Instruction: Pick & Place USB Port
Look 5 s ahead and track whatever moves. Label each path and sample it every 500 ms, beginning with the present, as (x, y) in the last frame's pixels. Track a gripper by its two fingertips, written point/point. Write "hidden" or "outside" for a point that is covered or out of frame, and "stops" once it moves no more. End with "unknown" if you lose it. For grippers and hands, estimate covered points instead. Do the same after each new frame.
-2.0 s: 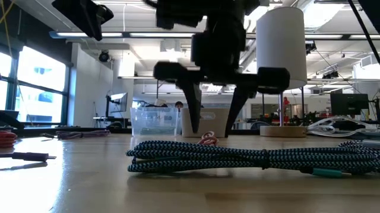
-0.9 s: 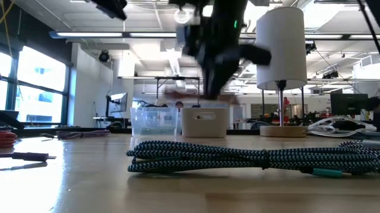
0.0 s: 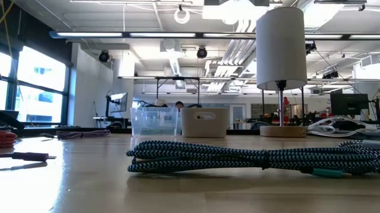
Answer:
red and white braided cable: hidden hidden hidden hidden hidden (156, 4) (151, 43) (154, 69) (159, 89) (162, 105) (158, 105)
robot's left gripper: outside outside outside outside outside outside (164, 38)/(164, 38) (166, 78)/(166, 77) (168, 88)/(169, 86) (164, 91)/(166, 89) (159, 92)/(161, 89)

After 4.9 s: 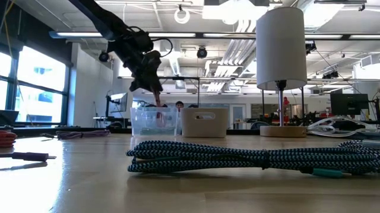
red and white braided cable: (158, 105) (157, 105) (156, 110) (162, 123) (164, 128) stops
robot's left gripper: (159, 92)/(161, 89) (159, 92)/(161, 89) (158, 93)/(163, 86) (168, 84)/(173, 77) (178, 42)/(172, 30) (144, 11)/outside (77, 54)/(75, 49) (79, 71)/(82, 72) (81, 87)/(81, 91) (63, 110)/(62, 113) (85, 116)/(88, 120)

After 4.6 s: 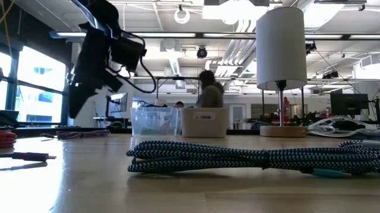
purple bundled cable: (83, 134) (84, 134) (85, 134) (86, 134) (103, 90) (128, 67) (143, 78) (149, 101) (154, 119) stops
robot's left gripper: (71, 114)/(72, 117) (87, 116)/(91, 120) (81, 127)/(86, 131) (75, 144)/(76, 145) (89, 113)/(89, 113) (134, 54)/(135, 54) (148, 81)/(150, 80) (156, 91)/(159, 88) (163, 83)/(167, 76) (167, 36)/(162, 19) outside
robot's right gripper: outside outside outside outside outside outside outside outside/(229, 3) (236, 1)/(232, 6) (262, 3)/(256, 8) outside

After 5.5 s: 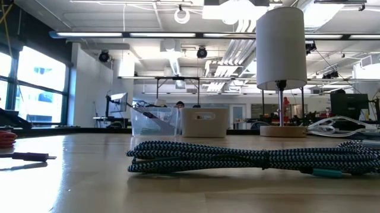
black and white braided cable: (365, 147) (365, 147) (365, 147) (365, 147) (365, 147) (365, 147) (368, 147) (356, 147) (306, 127) (256, 107) (206, 86)
robot's right gripper: outside outside outside outside/(377, 13) outside outside outside outside (242, 13)/(242, 13) (194, 42)/(194, 42) (204, 85)/(204, 85)

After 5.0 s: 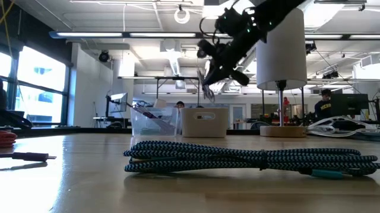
red bundled cable: (5, 139) (5, 139) (5, 139) (5, 139) (5, 139) (5, 139) (5, 139) (5, 139) (6, 140) (7, 140) (31, 121)
robot's right gripper: (204, 85)/(204, 85) (203, 87)/(208, 92) outside/(180, 6) outside outside outside outside outside outside outside outside

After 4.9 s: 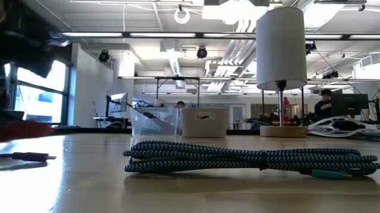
red bundled cable: (18, 130) (82, 84) (136, 55) (153, 76) (158, 96) (167, 119) (169, 123) stops
robot's left gripper: outside (102, 68)/(103, 67) (139, 57)/(140, 56) (155, 75)/(155, 74) (162, 97)/(163, 96) (160, 101)/(165, 97) (178, 74)/(181, 66) outside outside outside outside
robot's right gripper: outside outside outside outside outside outside outside outside outside (376, 3)/(352, 15) outside

